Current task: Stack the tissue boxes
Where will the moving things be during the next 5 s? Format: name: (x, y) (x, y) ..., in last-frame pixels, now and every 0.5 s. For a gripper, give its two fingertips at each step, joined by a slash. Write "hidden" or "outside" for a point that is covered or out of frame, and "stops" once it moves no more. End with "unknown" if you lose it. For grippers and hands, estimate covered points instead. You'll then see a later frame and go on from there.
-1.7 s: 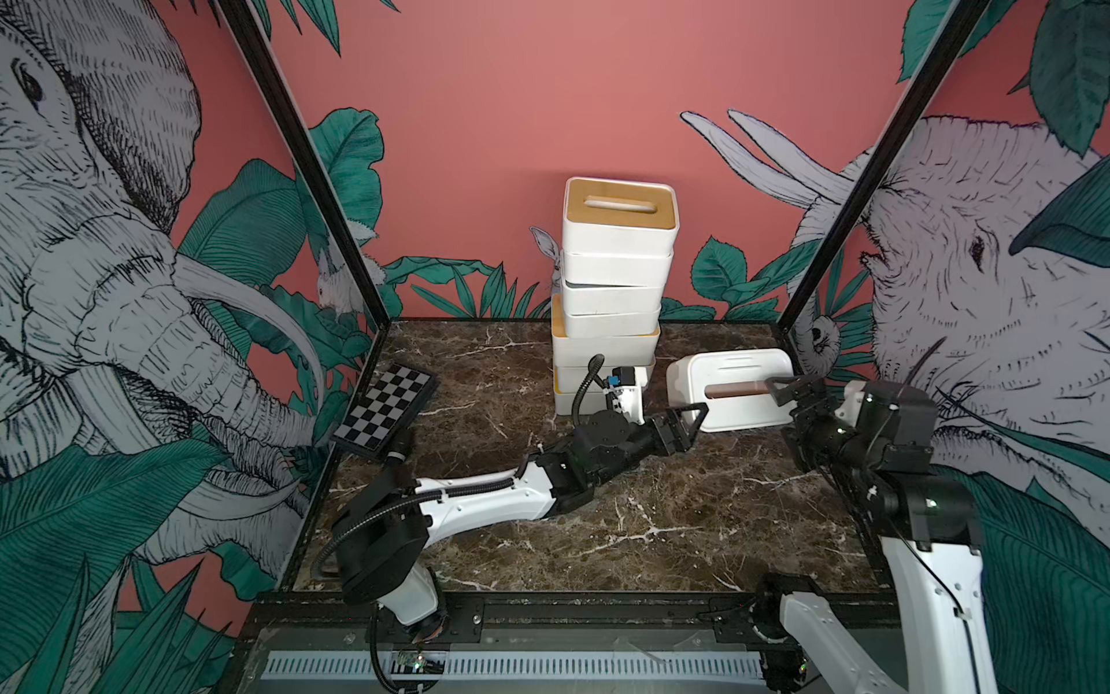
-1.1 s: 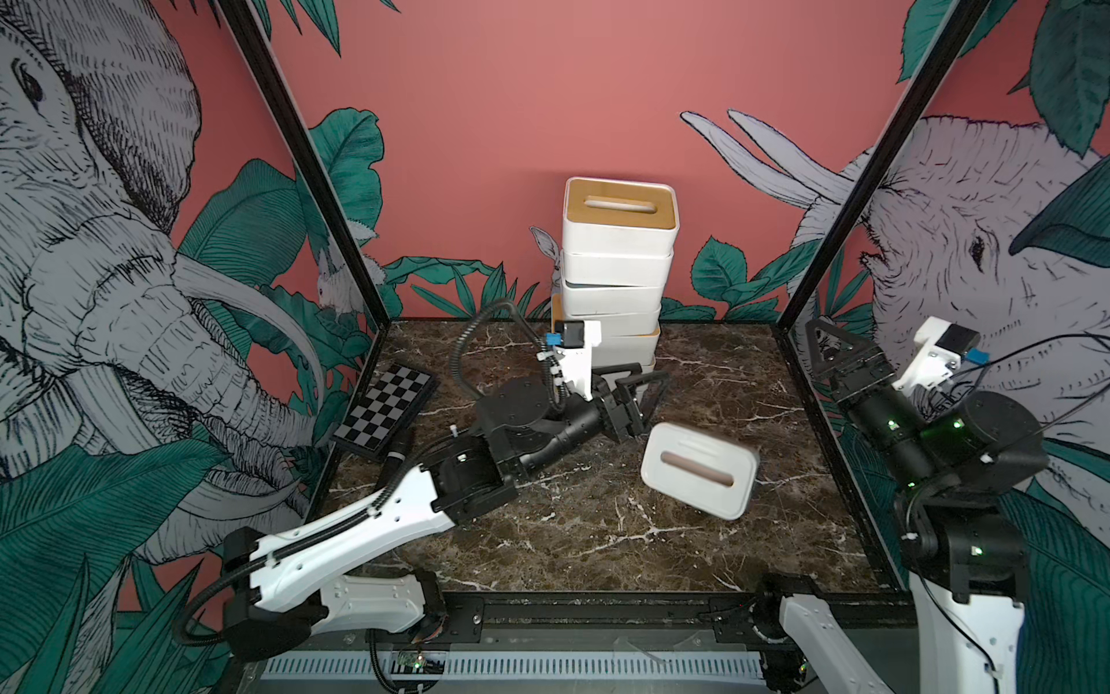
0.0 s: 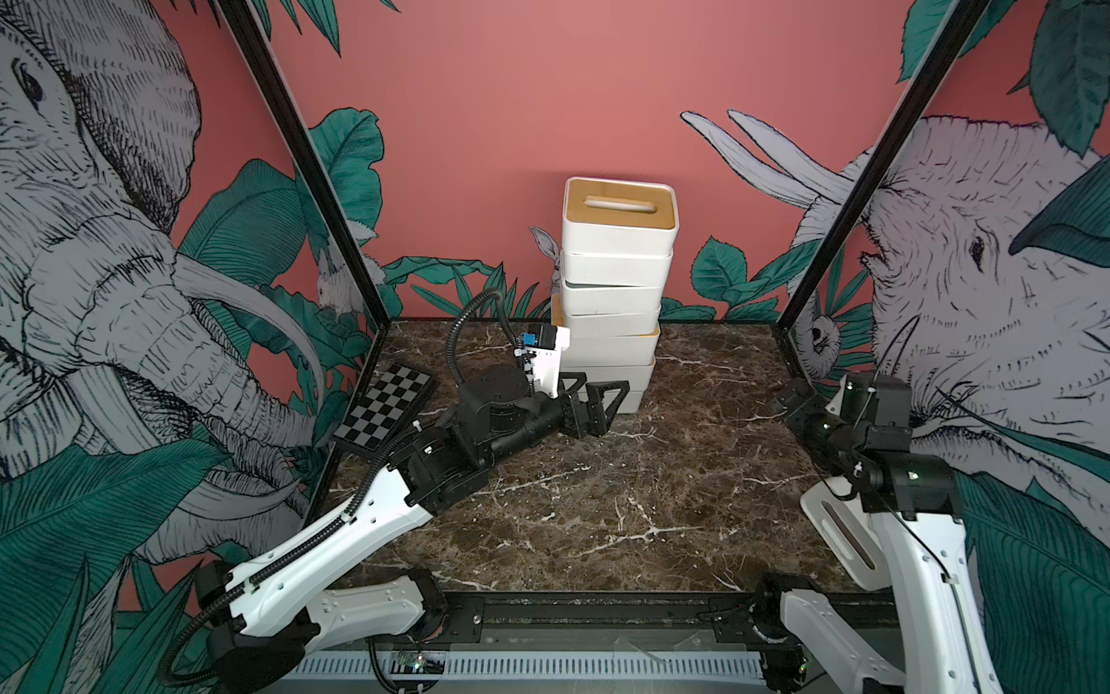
white and pink tissue box: (850, 534) hidden (876, 522) (876, 522) (876, 522) (876, 522) (876, 522) (877, 521) (878, 520) (880, 516) (882, 511)
robot's left gripper: (586, 376)/(627, 385) (585, 384)/(626, 394) (578, 388)/(619, 398) (593, 391)/(632, 396) (599, 395)/(632, 390) (597, 398)/(629, 391) (598, 397)/(629, 387) (596, 398)/(626, 387) (602, 400)/(630, 387) stops
robot's right gripper: (771, 391)/(806, 430) (786, 476)/(822, 525) (798, 492)/(815, 545) (821, 492)/(821, 541) (845, 486)/(845, 533) (862, 478)/(857, 522) (858, 484)/(849, 526) (852, 482)/(844, 526) (864, 483)/(857, 527) (862, 480)/(856, 517) (861, 480)/(858, 513)

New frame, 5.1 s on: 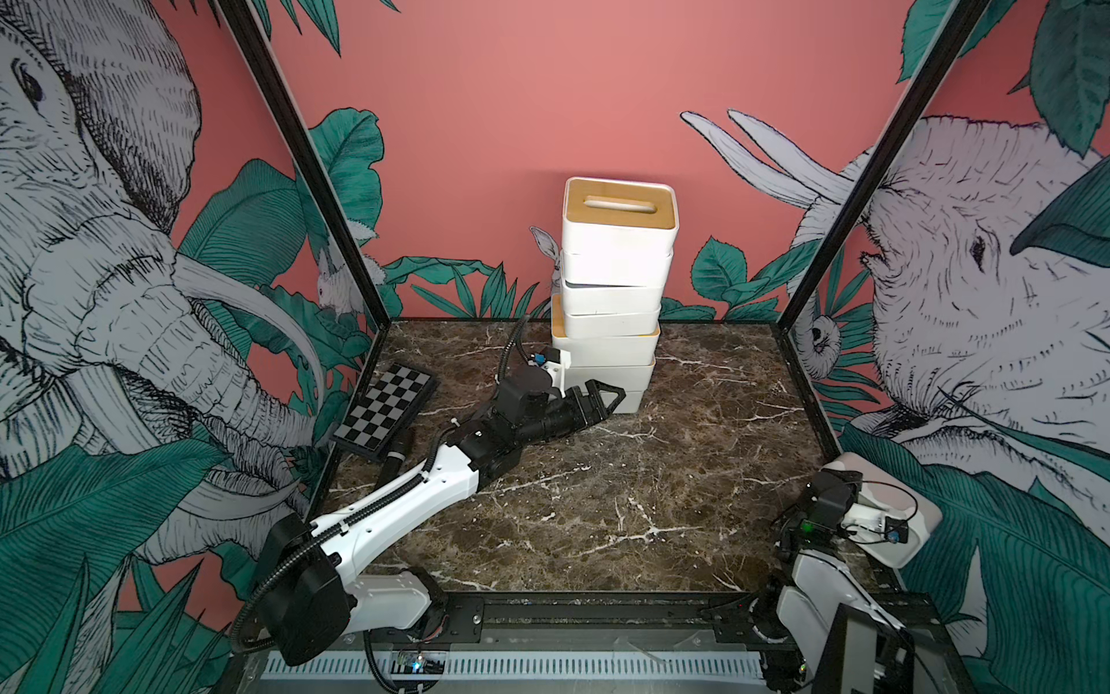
white and pink tissue box: (883, 510) (857, 475) (831, 439) (794, 420) (746, 431) (711, 448) (683, 452) (656, 456) stops
robot's left gripper: (596, 407)/(622, 393) (588, 408)/(615, 393) (581, 409)/(606, 393) (580, 408)/(605, 392) (574, 407)/(601, 394) (591, 421)/(620, 418) (611, 422)/(639, 415) (615, 423)/(647, 415) (615, 434)/(648, 425) (621, 449)/(653, 435) (621, 446)/(652, 432)
robot's right gripper: (860, 476)/(858, 506) (837, 455)/(843, 477) (812, 433)/(823, 452) (760, 414)/(776, 427) (730, 439)/(749, 444) (683, 464)/(701, 459) (653, 482)/(669, 471) stops

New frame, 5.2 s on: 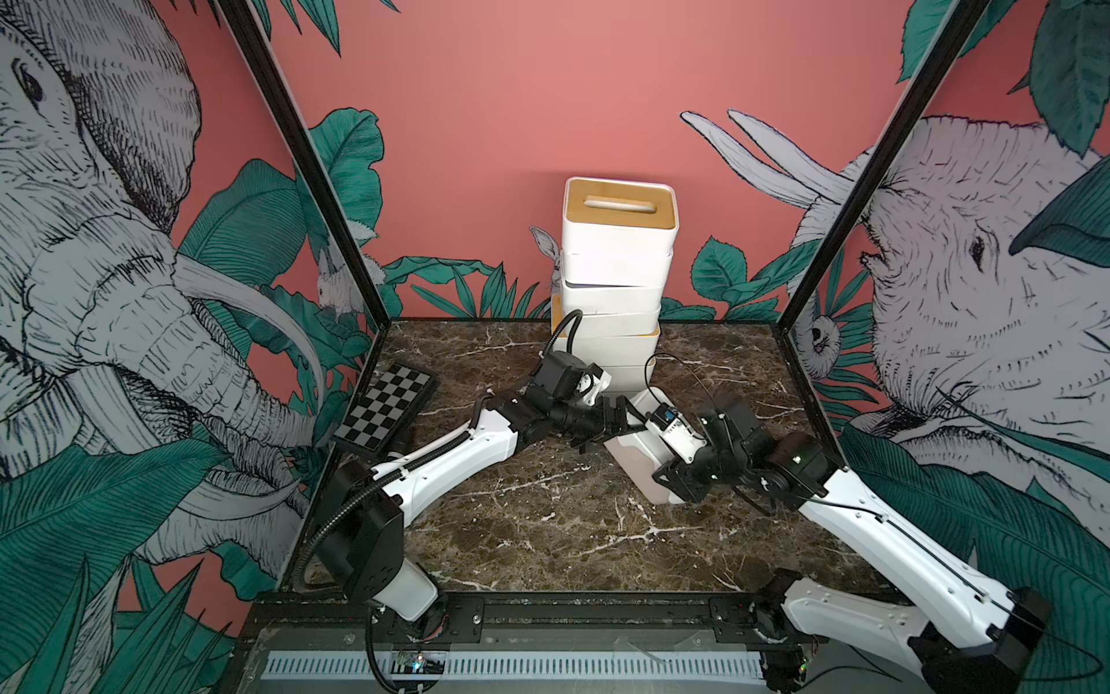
white and pink tissue box: (656, 446) (640, 424) (633, 351) (631, 252) (630, 159) (637, 151) (640, 155) (640, 157) (644, 147) (644, 150) (644, 161)
robot's left gripper: (619, 442)/(649, 428) (597, 442)/(626, 426) (572, 352)/(594, 341) (592, 206)/(625, 185) (582, 194)/(605, 158) (589, 189)/(604, 149) (596, 193)/(609, 152) (597, 192)/(606, 150) (604, 185)/(610, 145) (604, 186)/(613, 150) (601, 197)/(613, 157)
robot's right gripper: (654, 477)/(670, 459) (659, 439)/(695, 406) (717, 363)/(774, 348) (701, 284)/(762, 274) (764, 173)/(794, 186) (720, 133)/(735, 152) (684, 134)/(697, 153) (685, 136)/(693, 161) (696, 128)/(695, 161) (700, 133)/(695, 166) (711, 144)/(709, 160)

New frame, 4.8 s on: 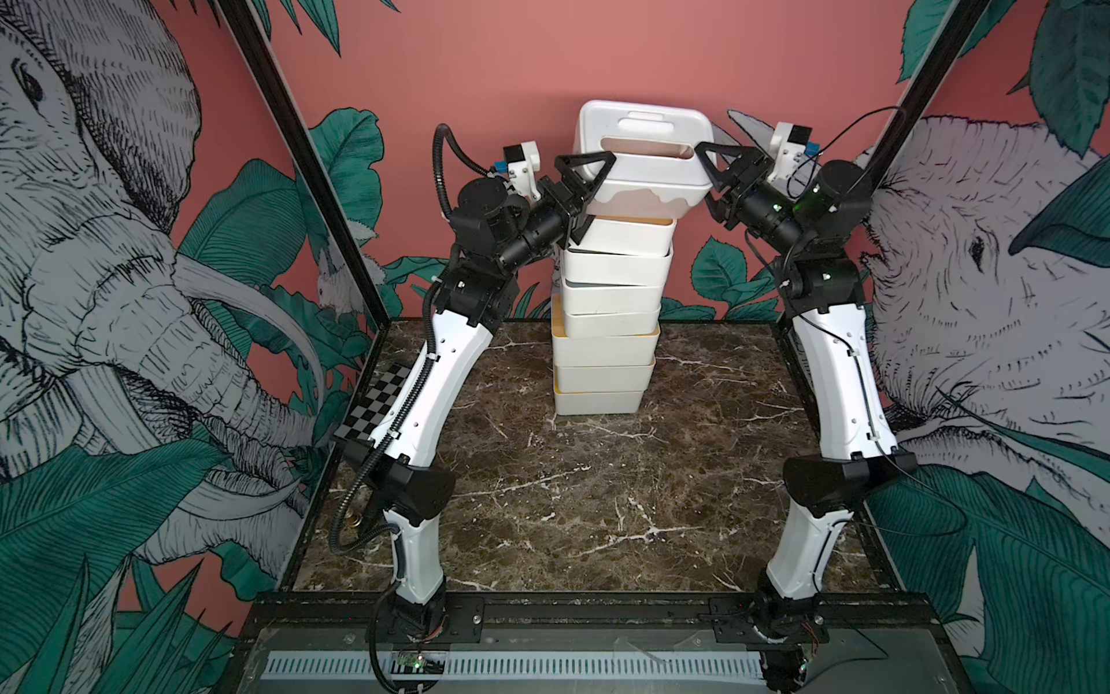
white and pink tissue box: (643, 160) (645, 163) (642, 172) (642, 175) (633, 167) (635, 165) (631, 161) (631, 156) (633, 160) (625, 160) (621, 160)
robot's left gripper: (603, 196)/(614, 157) (596, 194)/(607, 154) (590, 193)/(600, 153) (588, 195)/(597, 155) (581, 191)/(587, 149) (584, 190)/(590, 148) (584, 188)/(590, 146) (584, 184)/(589, 140) (591, 194)/(599, 147) stops
robot's right gripper: (701, 146)/(699, 168) (720, 136)/(718, 152) (697, 149)/(706, 176) (679, 180)/(700, 198) (676, 204)/(703, 209) (652, 222)/(670, 219) (621, 221)/(637, 220) (614, 205)/(630, 205) (602, 196)/(619, 197) stops

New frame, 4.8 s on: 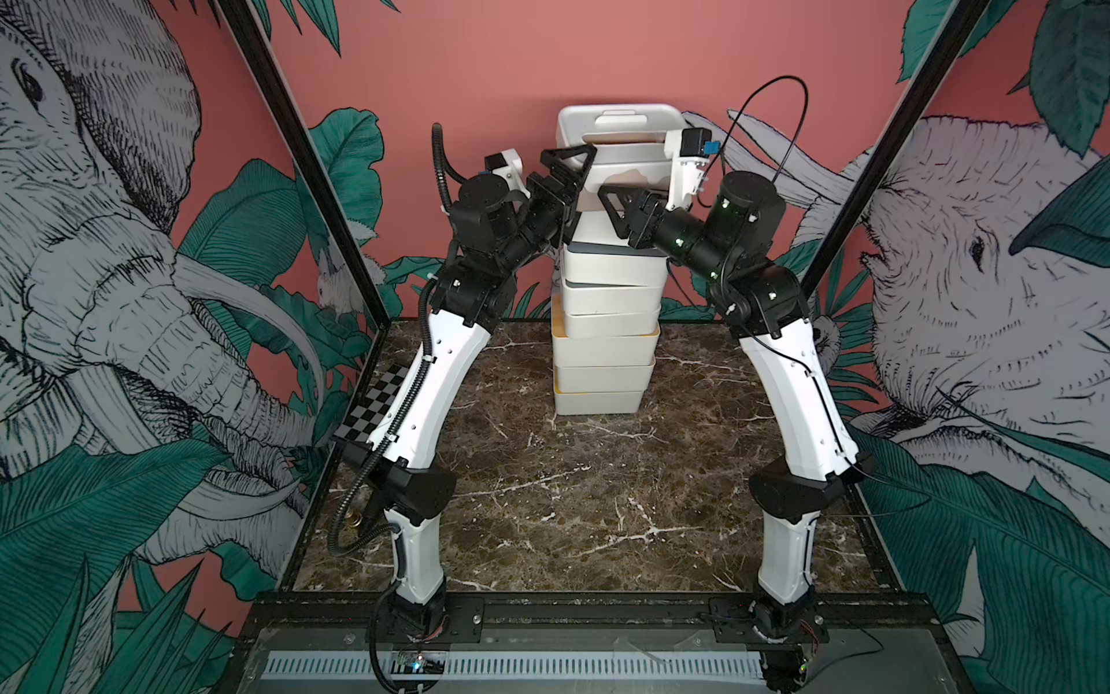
robot's right gripper: (601, 189)/(618, 191) (601, 190)/(619, 191) (604, 191)/(623, 191) (598, 185)/(618, 184) (575, 196)/(596, 194) (570, 189)/(591, 188) (579, 180)/(602, 180) (587, 188)/(621, 186) (679, 150)/(725, 158) (685, 144)/(715, 163) (687, 128)/(708, 150)

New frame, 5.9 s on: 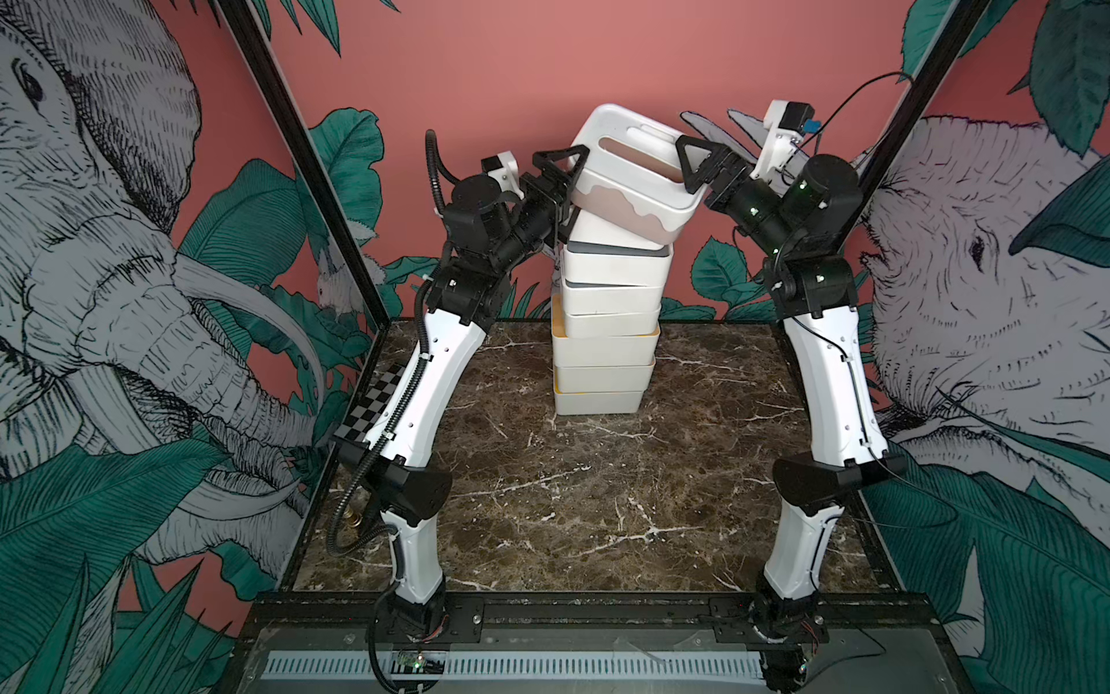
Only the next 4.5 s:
white and pink tissue box: (640, 173) (633, 163) (621, 142) (623, 146) (624, 149) (623, 152) (624, 163) (619, 163) (610, 165) (602, 167)
robot's left gripper: (580, 194)/(585, 150) (575, 188)/(577, 143) (562, 172)/(563, 126) (563, 170)/(565, 122) (568, 179)/(573, 132) (570, 181)/(575, 135) (572, 196)/(579, 149) stops
robot's right gripper: (681, 139)/(711, 155) (710, 141)/(750, 149) (696, 159)/(737, 163) (673, 159)/(717, 156) (656, 157)/(701, 154) (658, 155)/(705, 152) (658, 158)/(704, 156) (653, 165)/(699, 163) (625, 210)/(669, 188) (615, 221)/(663, 196)

